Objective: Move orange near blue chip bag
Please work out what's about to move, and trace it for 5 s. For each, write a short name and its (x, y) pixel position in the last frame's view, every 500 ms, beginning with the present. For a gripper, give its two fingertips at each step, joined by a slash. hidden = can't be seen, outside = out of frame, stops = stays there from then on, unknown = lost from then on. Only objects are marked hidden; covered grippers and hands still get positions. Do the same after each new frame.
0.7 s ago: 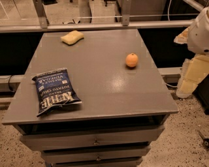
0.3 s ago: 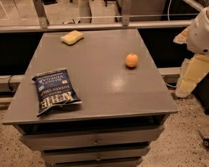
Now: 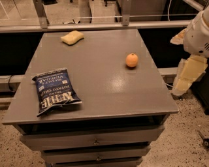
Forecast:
orange: (132, 60) (132, 60) (132, 60) (132, 60) (132, 60) (132, 60) (131, 57) (130, 54) (116, 62) (94, 73) (75, 81)
robot gripper: (175, 93)/(171, 41) (159, 84)/(163, 42) (147, 78)/(155, 43) (138, 74)/(149, 44) (131, 72)/(142, 47) (127, 68)/(135, 53) (127, 63)/(131, 53) (126, 59)/(130, 50) (112, 68)/(115, 57) (91, 80)/(93, 67) (73, 88)/(74, 75)

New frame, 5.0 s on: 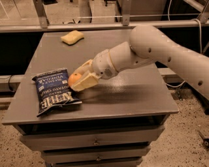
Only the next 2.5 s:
orange: (75, 81) (73, 83) (76, 83) (84, 83) (82, 83) (86, 82)
robot gripper: (73, 88)/(74, 75) (70, 91)/(71, 77) (72, 96)/(73, 69) (78, 99)/(79, 59) (83, 95)/(85, 53) (98, 84)/(102, 44)

